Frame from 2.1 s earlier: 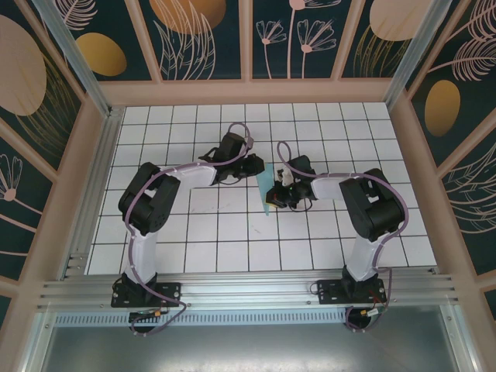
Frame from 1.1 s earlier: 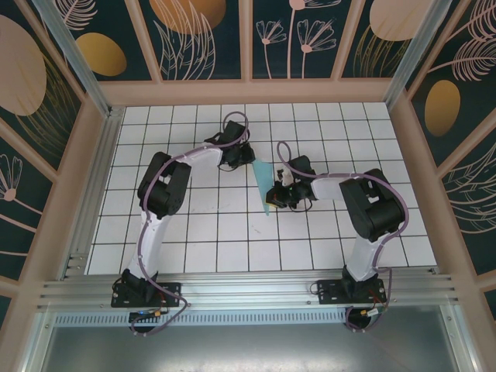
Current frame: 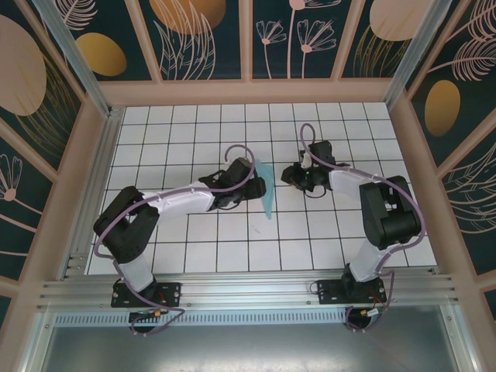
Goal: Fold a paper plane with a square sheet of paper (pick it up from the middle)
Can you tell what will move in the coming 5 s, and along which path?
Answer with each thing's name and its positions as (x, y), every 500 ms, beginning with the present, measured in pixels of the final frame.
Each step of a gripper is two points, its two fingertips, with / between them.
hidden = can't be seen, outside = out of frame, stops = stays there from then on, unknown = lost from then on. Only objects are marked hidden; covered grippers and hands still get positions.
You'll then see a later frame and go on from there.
light blue paper plane: (266, 184) (265, 186) (265, 187) (263, 189) (255, 191) (251, 193) stops
robot's left gripper: (243, 189)/(259, 186) (267, 182)/(279, 182) (261, 183)/(269, 184) (252, 190)/(253, 190) (246, 196)/(246, 195) (244, 197)/(244, 196) (241, 198)/(242, 197) (237, 199)/(241, 196) (236, 198)/(239, 196) (235, 201)/(237, 200) (235, 201)/(237, 200)
robot's right gripper: (282, 179)/(287, 181) (293, 180)/(301, 186) (299, 177)/(308, 185) (294, 179)/(303, 186) (272, 183)/(276, 185) (254, 196)/(268, 198) (248, 203)/(264, 204) (248, 205)/(263, 206) (247, 207)/(262, 207) (244, 204)/(256, 205) (241, 205)/(254, 205)

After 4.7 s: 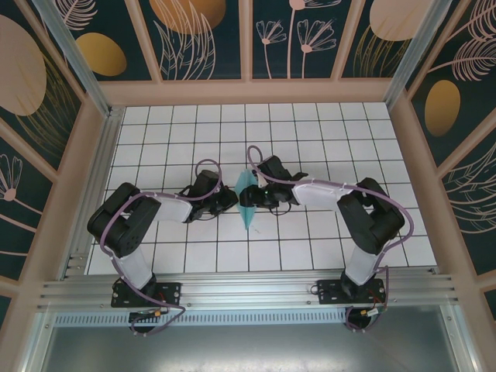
light blue paper plane: (247, 194) (247, 195) (247, 195) (263, 174) (282, 142) (281, 155) stops
robot's left gripper: (235, 201)/(237, 200) (235, 201)/(237, 200) (235, 201)/(237, 200) (225, 192)/(232, 187) (197, 185)/(211, 175) (193, 189)/(208, 179) (193, 190)/(208, 180) (194, 192)/(209, 182) (195, 193)/(210, 183) (193, 190)/(207, 180) (148, 167)/(174, 153)
robot's right gripper: (242, 203)/(254, 204) (244, 206)/(255, 206) (248, 207)/(254, 207) (254, 202)/(254, 202) (286, 152)/(286, 153) (284, 163)/(288, 163) (283, 164)/(293, 164) (285, 165)/(286, 164) (280, 164)/(289, 163) (280, 149)/(296, 149) (346, 119)/(373, 133)

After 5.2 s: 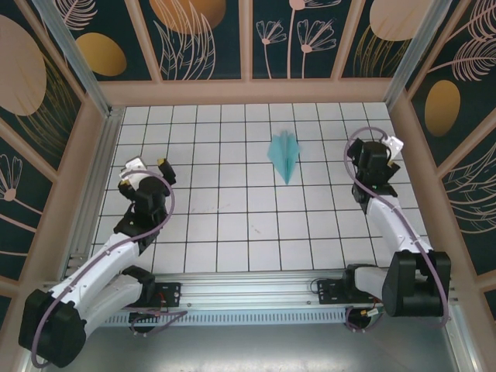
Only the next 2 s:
robot's left gripper: (131, 175)/(158, 161) (118, 185)/(145, 173) (129, 179)/(157, 172) (128, 176)/(156, 169) (131, 171)/(159, 166)
robot's right gripper: (363, 143)/(387, 159) (349, 167)/(376, 177) (340, 168)/(367, 175) stops

